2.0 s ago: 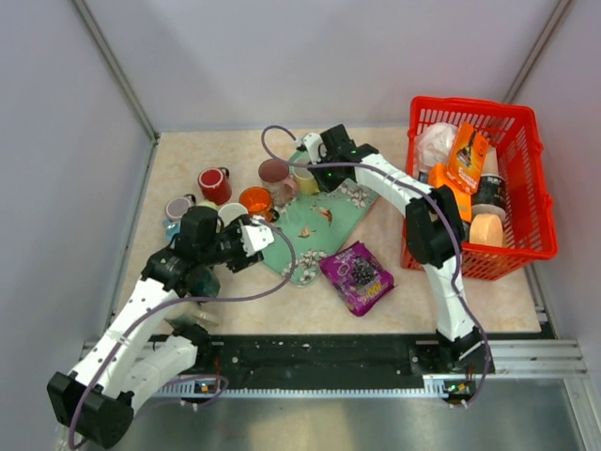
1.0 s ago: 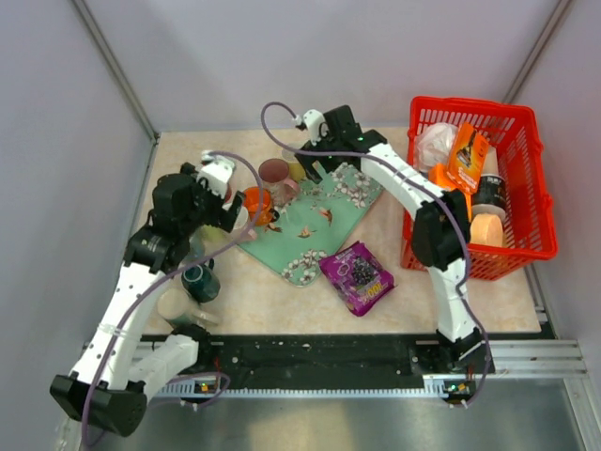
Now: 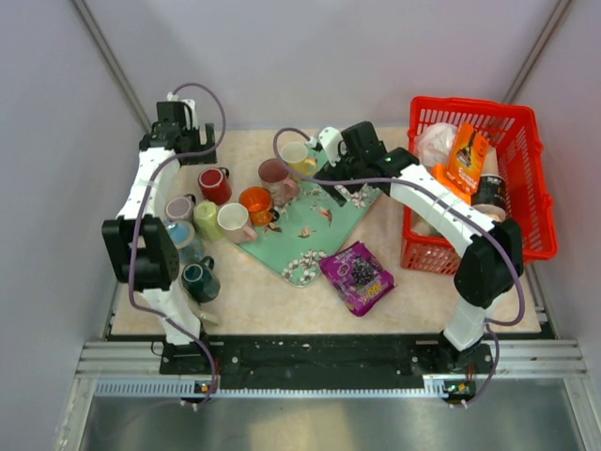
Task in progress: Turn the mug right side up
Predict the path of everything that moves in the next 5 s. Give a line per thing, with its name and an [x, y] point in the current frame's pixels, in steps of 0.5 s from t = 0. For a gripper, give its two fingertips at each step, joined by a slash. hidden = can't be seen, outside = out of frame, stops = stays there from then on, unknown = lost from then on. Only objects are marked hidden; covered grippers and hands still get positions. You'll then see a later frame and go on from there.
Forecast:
red mug: [215, 185] [215, 186] [215, 187] [215, 188] [212, 180] [209, 170] [217, 141] [237, 136] [244, 141] [261, 158] [294, 195]
robot's left gripper: [181, 161]/[211, 159] [203, 155]/[224, 154] [211, 167]/[226, 167] [222, 172]/[223, 172] [219, 166]/[221, 167] [212, 147]/[214, 147] [215, 113]/[217, 113] [233, 101]/[234, 101] [242, 112]/[244, 112] [244, 120]/[259, 126] [230, 181]/[251, 195]
robot's right gripper: [332, 195]/[353, 169] [341, 207]/[360, 180] [341, 208]/[361, 181] [341, 208]/[361, 181] [340, 208]/[360, 182] [338, 211]/[357, 184] [321, 182]/[344, 161] [286, 141]/[295, 133] [256, 145]/[257, 137] [260, 150]/[260, 150] [303, 205]/[303, 204]

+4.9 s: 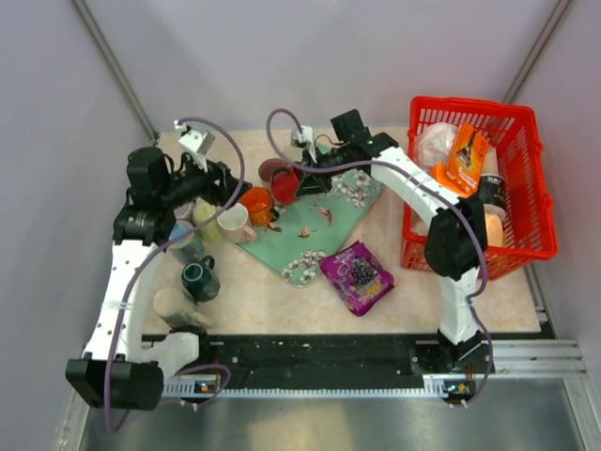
red mug: [286, 185] [323, 233] [320, 223] [320, 223] [320, 223] [319, 221] [327, 203] [331, 180] [332, 164] [330, 162] [327, 162]
robot's left gripper: [230, 171]/[251, 184] [228, 225]/[249, 232] [221, 223]/[242, 225] [215, 211]/[235, 207] [214, 203]/[233, 199] [210, 202]/[229, 198] [209, 202]/[228, 197] [208, 201]/[228, 196] stops
robot's right gripper: [294, 195]/[294, 194] [334, 242]/[333, 241] [333, 234]/[329, 229] [330, 218]/[324, 199] [298, 219]/[310, 205] [302, 227]/[307, 223] [318, 209]/[319, 208] [336, 176]/[336, 175] [329, 176]/[329, 175] [327, 174]/[329, 160] [341, 164]/[346, 147]

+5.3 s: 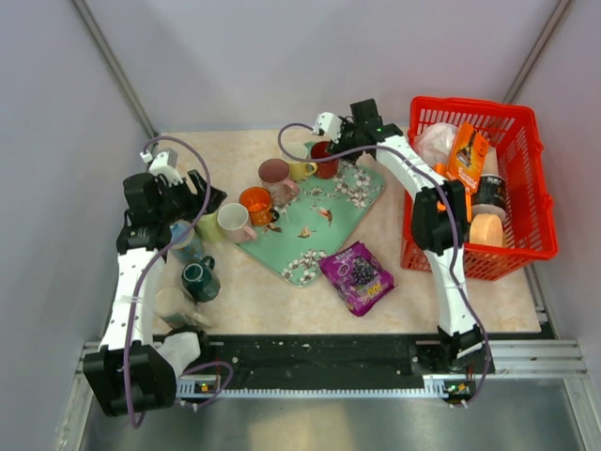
dark green mug: [201, 280] [201, 280] [201, 280] [201, 280] [201, 280] [203, 282] [214, 279] [231, 259] [249, 240] [264, 205] [274, 190]
robot's left gripper: [205, 198]/[224, 193] [204, 198]/[224, 193] [204, 199]/[224, 194] [182, 206]/[208, 205] [191, 261]/[215, 266] [209, 264]/[227, 272] [224, 275]/[235, 286] [228, 280]/[229, 284] [252, 242]/[253, 247] [267, 203]/[268, 208] [286, 196]/[286, 201]
robot's right gripper: [341, 157]/[346, 142] [331, 163]/[337, 148] [328, 165]/[336, 153] [328, 169]/[341, 151] [324, 209]/[335, 190] [324, 211]/[334, 193] [325, 210]/[335, 192] [329, 212]/[339, 195] [317, 180]/[330, 167] [297, 165]/[303, 171] [289, 171]/[289, 176]

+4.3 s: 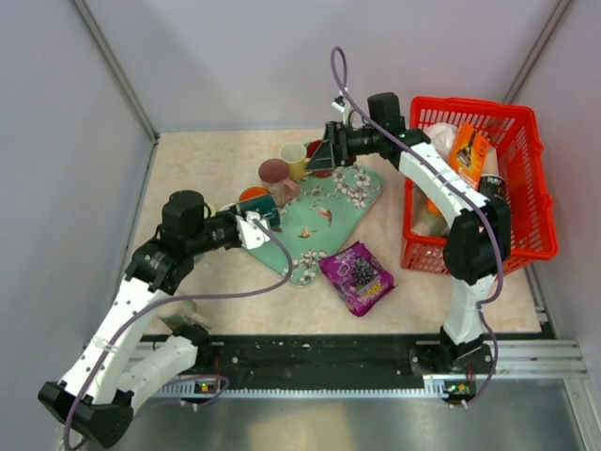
dark green mug: [259, 212] [269, 197] [279, 183] [281, 177] [299, 182] [308, 233] [294, 243] [288, 248] stops
robot's left gripper: [259, 214]/[261, 220] [277, 200]/[278, 205] [290, 191]/[290, 196] [285, 188]/[289, 212] [221, 188]/[254, 208] [195, 187]/[231, 191] [141, 199]/[180, 187] [119, 229]/[157, 210] [111, 232]/[151, 214] [124, 226]/[169, 229] [158, 285]/[192, 294]
robot's right gripper: [304, 169]/[316, 167] [295, 166]/[296, 173] [288, 174]/[288, 177] [288, 174]/[288, 174] [299, 184]/[300, 184] [308, 240]/[308, 239] [290, 244]/[290, 243] [287, 255]/[287, 254] [286, 262]/[288, 248] [290, 214]/[303, 182] [311, 226]/[328, 196]

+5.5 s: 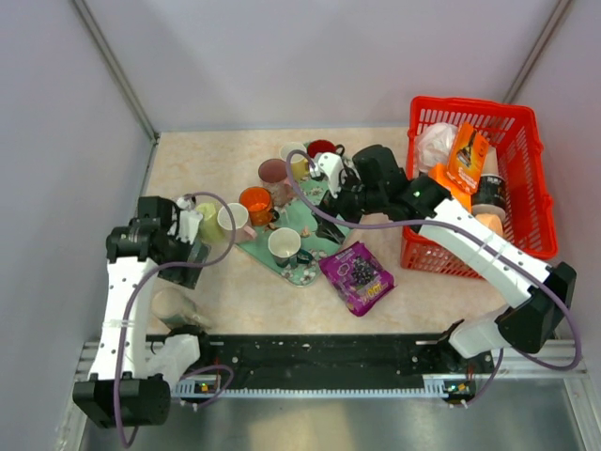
robot's left gripper: [158, 272]/[192, 284] [153, 272]/[173, 303] [161, 268]/[175, 297] [184, 267]/[204, 292] [174, 261]/[195, 290] [166, 265]/[184, 297] [155, 294]/[188, 310] [146, 303]/[182, 311] [149, 294]/[183, 305] [143, 297]/[180, 303] [142, 308]/[178, 308]
robot's right gripper: [317, 233]/[332, 202] [316, 238]/[331, 208] [315, 238]/[329, 209] [314, 239]/[329, 209] [314, 239]/[328, 209] [315, 241]/[329, 212] [315, 241]/[329, 212] [309, 239]/[322, 210] stops

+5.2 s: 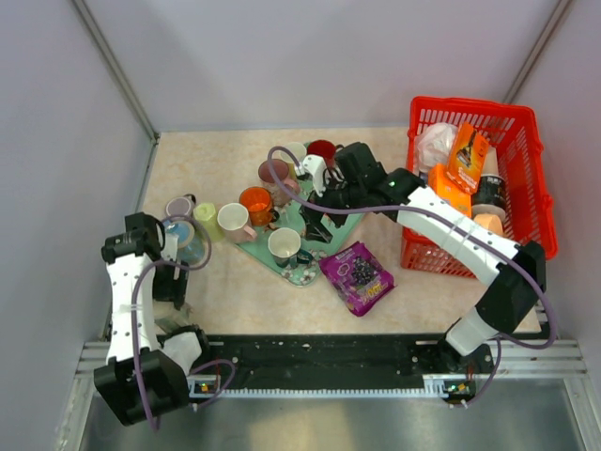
tall cream mug: [171, 311] [177, 297] [183, 285] [185, 284] [185, 284] [185, 284] [184, 284] [184, 284] [184, 284] [188, 284] [191, 284]
robot's left gripper: [146, 306]/[179, 308] [153, 287]/[184, 287] [157, 272]/[190, 271] [136, 242]/[175, 237] [135, 240]/[177, 232] [120, 225]/[166, 219] [123, 225]/[169, 222] [138, 227]/[181, 226] stops
robot's right gripper: [306, 236]/[320, 209] [306, 236]/[320, 208] [306, 239]/[319, 211] [286, 245]/[298, 215] [248, 270]/[254, 236] [224, 299]/[231, 268] [207, 290]/[218, 269] [223, 280]/[228, 272] [211, 287]/[224, 266] [191, 301]/[206, 278] [204, 289]/[206, 285]

